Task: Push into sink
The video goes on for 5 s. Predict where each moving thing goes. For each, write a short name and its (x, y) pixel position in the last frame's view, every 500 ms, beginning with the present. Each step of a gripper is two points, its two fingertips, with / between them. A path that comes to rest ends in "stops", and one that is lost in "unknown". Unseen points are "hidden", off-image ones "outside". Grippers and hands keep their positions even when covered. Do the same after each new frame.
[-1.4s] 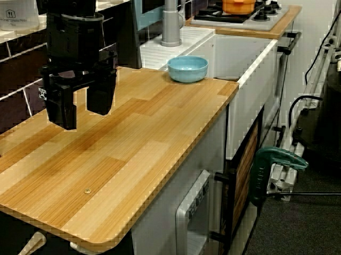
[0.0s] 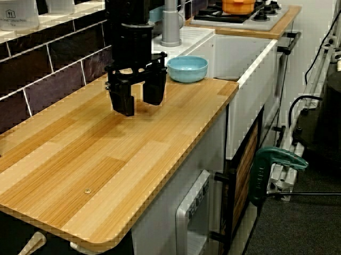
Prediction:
black robot gripper: (126, 115)/(151, 104) (134, 108)/(157, 99) (143, 102)/(164, 94) (151, 97)/(171, 91) (158, 93)/(177, 88) (167, 88)/(186, 84) (186, 83)/(205, 79) (195, 80)/(213, 76) (197, 77)/(215, 74) (198, 74)/(216, 72) (198, 74)/(216, 72)

